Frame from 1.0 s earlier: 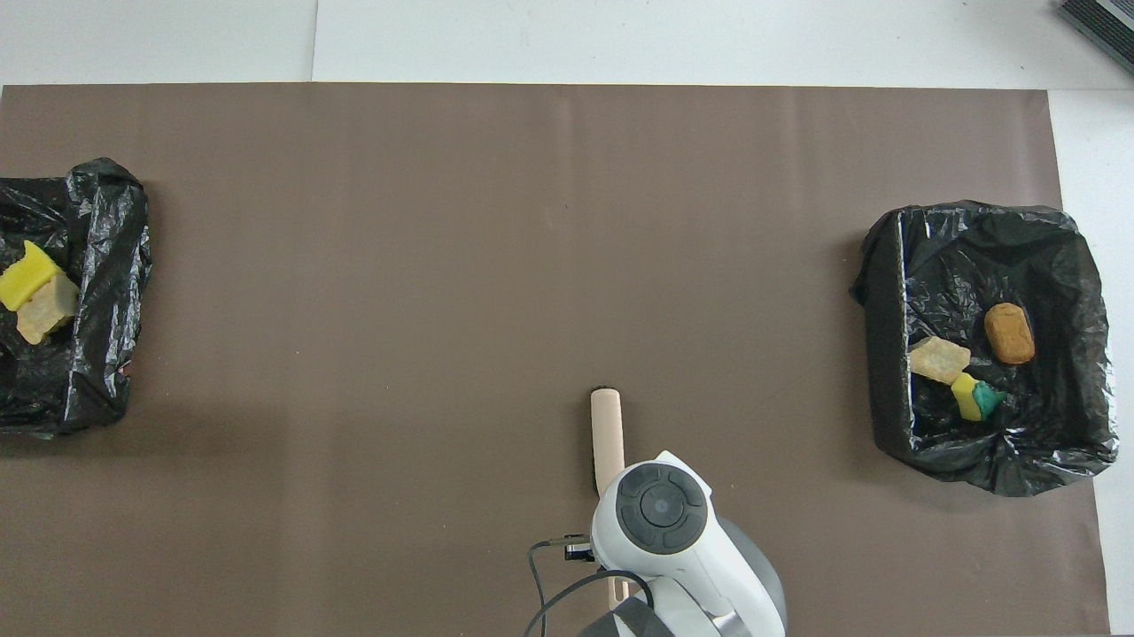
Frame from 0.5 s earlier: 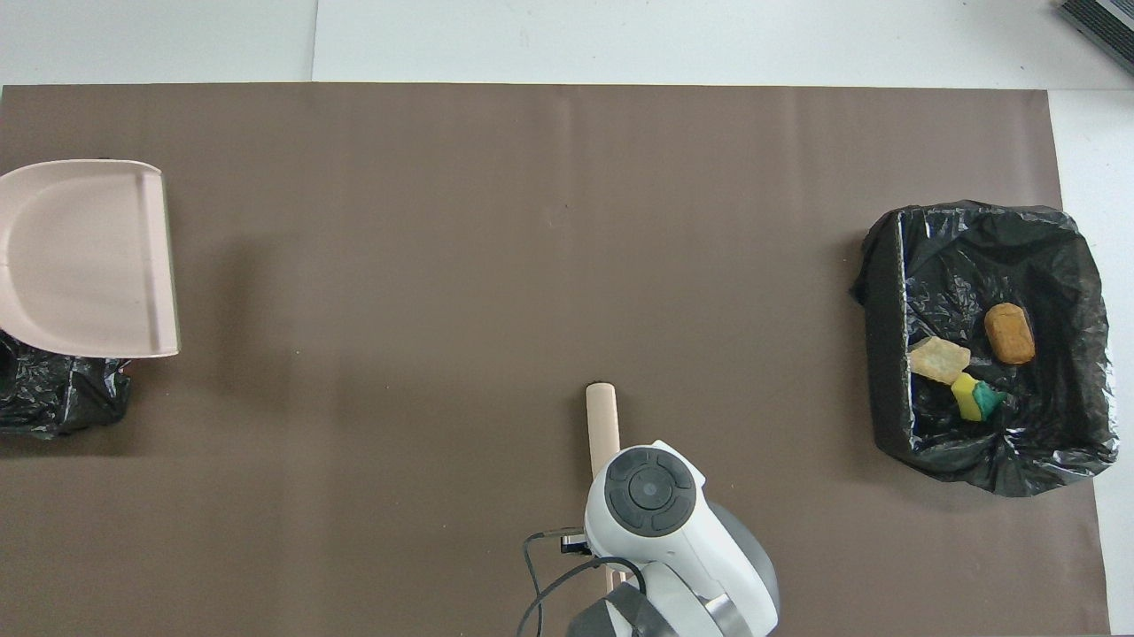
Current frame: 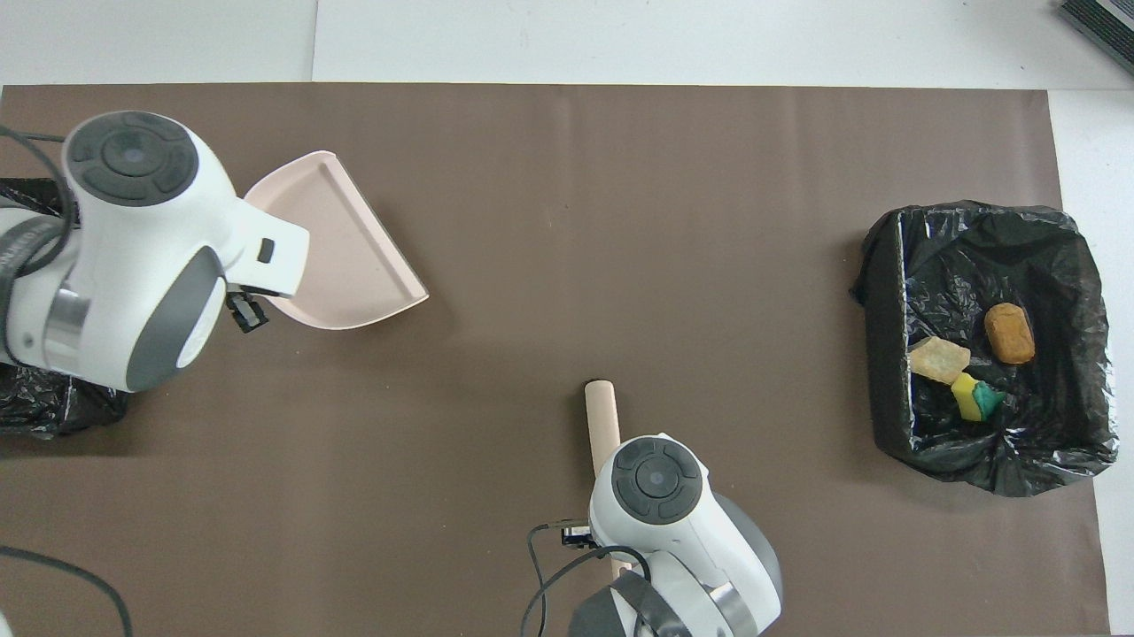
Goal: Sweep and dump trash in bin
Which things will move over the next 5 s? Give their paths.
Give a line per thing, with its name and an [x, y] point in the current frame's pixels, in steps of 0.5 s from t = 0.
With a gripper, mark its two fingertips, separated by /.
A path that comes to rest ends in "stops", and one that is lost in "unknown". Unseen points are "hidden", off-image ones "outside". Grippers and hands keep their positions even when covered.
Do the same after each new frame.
beige dustpan: [319, 264] [425, 255] [528, 248] [562, 235] [574, 218] stops
robot's left gripper: [244, 301]/[230, 280] [439, 317]/[417, 306] [516, 308]/[493, 303] [578, 285]/[556, 284] [582, 272]/[561, 273] [606, 257]/[542, 258] [457, 243]/[379, 248] [241, 299]/[142, 282] [102, 346]/outside [65, 324]/outside [64, 327]/outside
robot's right gripper: [633, 537]/[596, 539] [659, 495]/[589, 496] [794, 430]/[715, 437] [919, 353]/[830, 361] [992, 334]/[898, 337] [1055, 335]/[956, 334] outside/[1033, 338] outside/[1059, 336] outside/[1064, 342] stops

